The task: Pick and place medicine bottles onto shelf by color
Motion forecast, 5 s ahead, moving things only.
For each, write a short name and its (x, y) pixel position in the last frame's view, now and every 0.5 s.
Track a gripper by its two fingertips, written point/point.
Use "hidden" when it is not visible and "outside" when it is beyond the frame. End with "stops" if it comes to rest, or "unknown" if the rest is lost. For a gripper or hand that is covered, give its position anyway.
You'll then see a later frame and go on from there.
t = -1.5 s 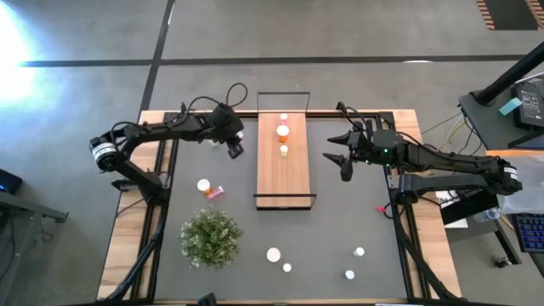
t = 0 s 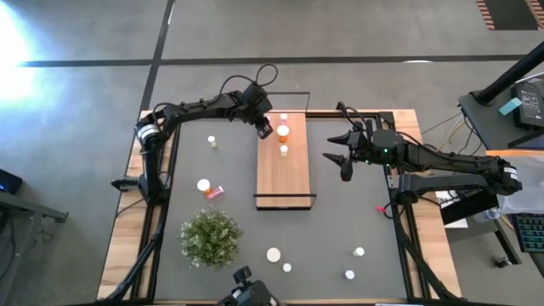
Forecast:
robot's left gripper: (265, 119)/(267, 123) (265, 119)/(268, 122) (265, 120)/(267, 124) (266, 119)/(268, 123) (266, 119)/(268, 123) (265, 120)/(268, 124) (266, 119)/(269, 123) (267, 115)/(271, 121) (265, 111)/(269, 118) (248, 133)/(253, 140) (231, 158)/(235, 164)

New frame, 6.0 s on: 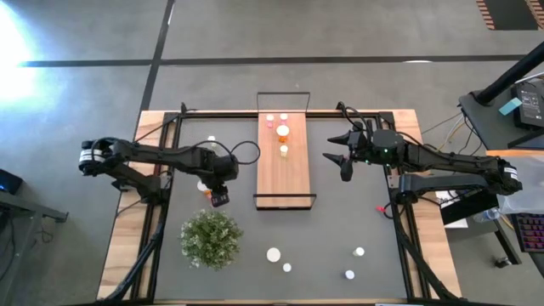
pink bottle with white cap: (215, 192) (215, 192) (215, 192) hidden hidden hidden hidden hidden hidden hidden (282, 136)
robot's left gripper: (223, 184)/(225, 192) (221, 187)/(222, 195) (220, 187)/(221, 195) (220, 188)/(221, 196) (221, 190)/(222, 197) (223, 191)/(225, 198) (224, 192)/(224, 196) (232, 183)/(233, 188) (242, 161)/(244, 166) (257, 141)/(260, 146) (287, 129)/(290, 135)

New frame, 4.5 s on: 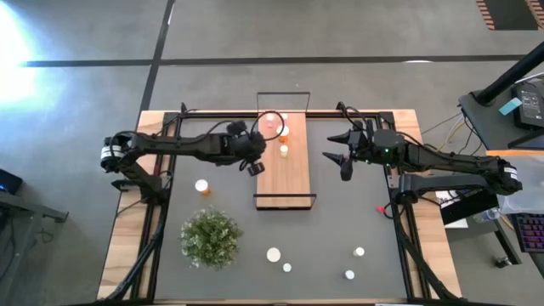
pink bottle with white cap: hidden (282, 136) (298, 135) (305, 139) stops
robot's left gripper: (257, 141)/(260, 146) (287, 129)/(290, 135) (302, 128)/(304, 135) (307, 132)/(309, 139) (307, 133)/(309, 140) (307, 133)/(309, 140) (307, 133)/(309, 140) (307, 132)/(309, 143) (306, 130)/(309, 142) (309, 131)/(312, 142) (310, 133)/(311, 139)
robot's right gripper: (323, 152)/(327, 139) (322, 147)/(326, 133) (322, 143)/(326, 130) (310, 146)/(314, 132) (298, 147)/(302, 133) (300, 144)/(302, 136) stops

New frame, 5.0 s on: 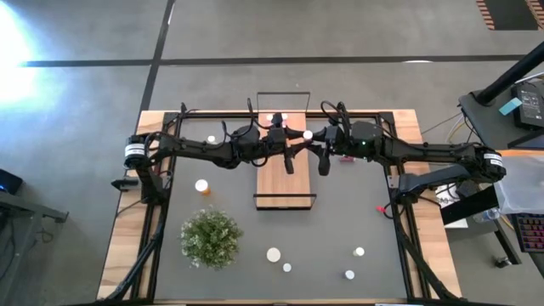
pink bottle with white cap: (307, 137) (305, 143) (304, 150) (302, 155) (300, 160) (299, 165) (299, 165) (299, 165) (299, 166) (306, 154) hidden
robot's left gripper: (310, 133)/(311, 139) (310, 134)/(311, 139) (308, 143)/(309, 148) (300, 163)/(300, 168) (300, 165)/(300, 170) (300, 164)/(300, 169) (301, 163)/(301, 168) (301, 163)/(302, 168) (302, 162)/(303, 169) (291, 145)/(295, 156) (272, 144)/(276, 155)
robot's right gripper: (301, 142)/(302, 137) (301, 143)/(303, 136) (319, 154)/(322, 142) (317, 162)/(319, 150) (304, 169)/(302, 157) (298, 173)/(296, 161) (300, 169)/(299, 160) (300, 169)/(299, 161) (301, 168)/(300, 162) (310, 158)/(310, 152) (310, 130)/(313, 125)

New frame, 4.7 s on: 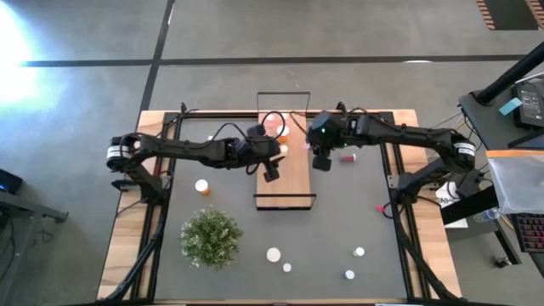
robot's left gripper: (279, 144)/(283, 155) (269, 145)/(273, 155) (261, 148)/(265, 158) stops
robot's right gripper: (310, 148)/(311, 142) (308, 125)/(311, 120) (302, 120)/(304, 115) (300, 120)/(303, 115) (300, 120)/(303, 115) (299, 122)/(302, 117) stops

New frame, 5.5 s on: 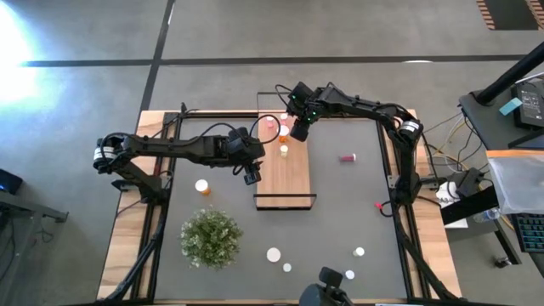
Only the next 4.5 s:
robot's left gripper: (258, 149)/(261, 160) (258, 149)/(261, 160) (258, 149)/(261, 160) (258, 149)/(261, 160) (258, 150)/(261, 160) (234, 140)/(240, 149) (209, 134)/(217, 140) (207, 134)/(216, 138) (208, 137)/(217, 141) (211, 139)/(216, 141)
robot's right gripper: (298, 125)/(300, 120) (298, 125)/(300, 120) (297, 125)/(300, 119) (300, 122)/(304, 114) (303, 119)/(306, 111) (316, 113)/(320, 105) (321, 116)/(325, 107) stops

